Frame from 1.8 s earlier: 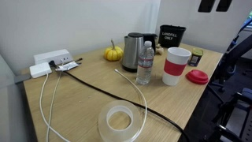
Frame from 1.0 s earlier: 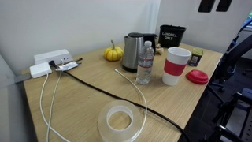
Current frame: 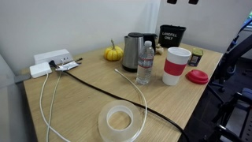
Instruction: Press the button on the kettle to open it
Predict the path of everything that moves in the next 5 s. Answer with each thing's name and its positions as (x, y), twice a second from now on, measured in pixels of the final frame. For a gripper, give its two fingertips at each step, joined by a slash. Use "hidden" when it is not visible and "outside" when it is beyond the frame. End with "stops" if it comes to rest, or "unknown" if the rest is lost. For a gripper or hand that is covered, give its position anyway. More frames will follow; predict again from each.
gripper: (191, 3)/(172, 3) (172, 10)/(157, 11) (160, 17)/(154, 17) (145, 14)/(145, 14) (140, 17)/(140, 17) (139, 18)/(139, 18) (139, 18)/(139, 18) (138, 19)/(138, 19) (138, 26)/(138, 26) (134, 27)/(134, 27) (133, 28)/(133, 28)

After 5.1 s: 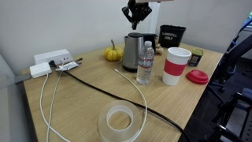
gripper: (133, 28)/(133, 28) (136, 29)/(136, 29) (136, 31)/(136, 31) (136, 33)/(136, 33) (135, 33)/(135, 33) (134, 33)/(134, 33) (134, 33)/(134, 33) (134, 33)/(134, 33) (136, 33)/(136, 33) (137, 34)/(137, 34) (138, 33)/(138, 33)

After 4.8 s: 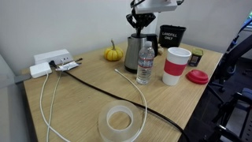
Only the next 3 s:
gripper: (138, 34)/(138, 34) (140, 33)/(140, 33) (142, 22)/(142, 22) (144, 11)/(144, 11) (140, 0)/(139, 0) (143, 7)/(142, 7) (159, 10)/(153, 10)

